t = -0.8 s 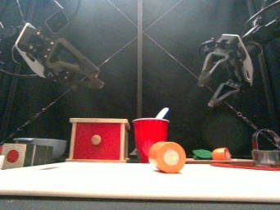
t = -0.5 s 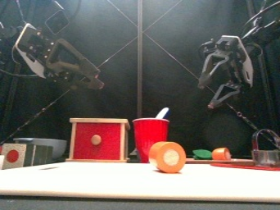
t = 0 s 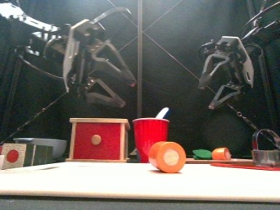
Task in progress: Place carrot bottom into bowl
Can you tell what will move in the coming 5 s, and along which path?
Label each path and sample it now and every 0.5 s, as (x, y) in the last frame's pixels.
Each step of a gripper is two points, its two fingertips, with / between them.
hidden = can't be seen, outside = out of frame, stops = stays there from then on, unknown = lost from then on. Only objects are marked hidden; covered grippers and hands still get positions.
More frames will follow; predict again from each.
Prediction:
orange toy carrot piece: (167, 157) (167, 157) (171, 157) (173, 157) (166, 134) (157, 94) (139, 61) (84, 64) (65, 95) (53, 117) hidden
left gripper: (134, 84)/(123, 105) (158, 105)/(133, 133) (179, 121)/(148, 153) (187, 135)/(156, 164) (181, 119)/(153, 147) (170, 83)/(150, 110) (151, 52)/(137, 78) (93, 57)/(83, 74) (71, 88)/(60, 99) (60, 110)/(46, 118) (58, 112)/(45, 123)
right gripper: (201, 88)/(211, 107) (206, 94)/(216, 114) (207, 98)/(217, 117) (208, 99)/(216, 118) (208, 100)/(217, 119) (209, 102)/(218, 121) (210, 103)/(218, 122) (210, 103)/(219, 122) (209, 103)/(218, 122) (208, 101)/(216, 121) (207, 100)/(215, 120)

